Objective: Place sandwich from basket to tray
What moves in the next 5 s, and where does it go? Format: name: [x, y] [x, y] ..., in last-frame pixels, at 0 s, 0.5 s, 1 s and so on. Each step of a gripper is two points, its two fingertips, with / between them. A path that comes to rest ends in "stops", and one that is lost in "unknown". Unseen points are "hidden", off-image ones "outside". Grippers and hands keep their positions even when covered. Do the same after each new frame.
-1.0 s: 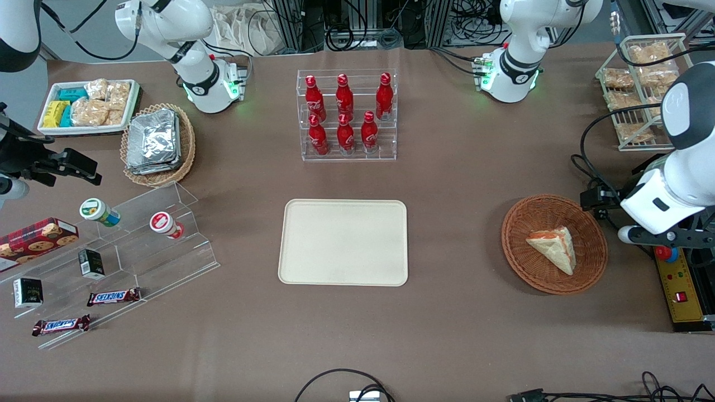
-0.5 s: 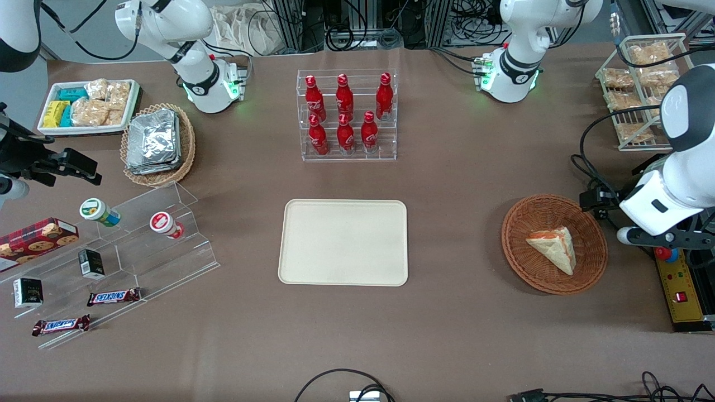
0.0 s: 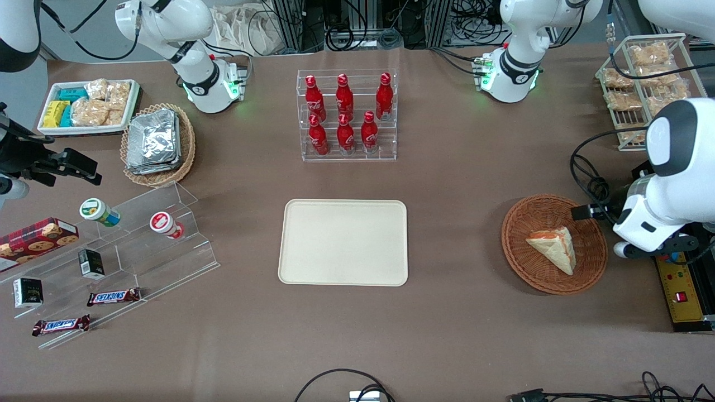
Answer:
gripper: [577, 214]/[616, 208] [577, 232]/[607, 217] [560, 240]/[580, 219] [564, 243]/[582, 220] [553, 246]/[571, 223] [548, 246]/[562, 229] [554, 244]/[560, 236] [538, 234]/[543, 229] [429, 215]/[436, 214] [396, 240]/[403, 239] [390, 237]/[397, 236]

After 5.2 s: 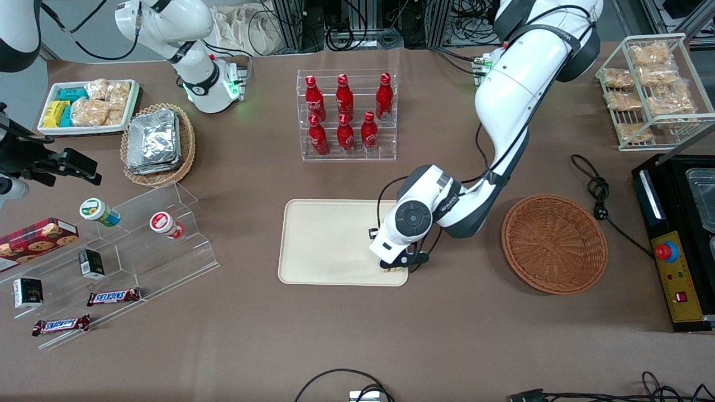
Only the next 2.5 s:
gripper: [384, 236]/[398, 234] [380, 241]/[410, 236] [417, 214]/[450, 207] [462, 192]/[497, 182] [524, 182]/[563, 175] [554, 183]/[594, 175]

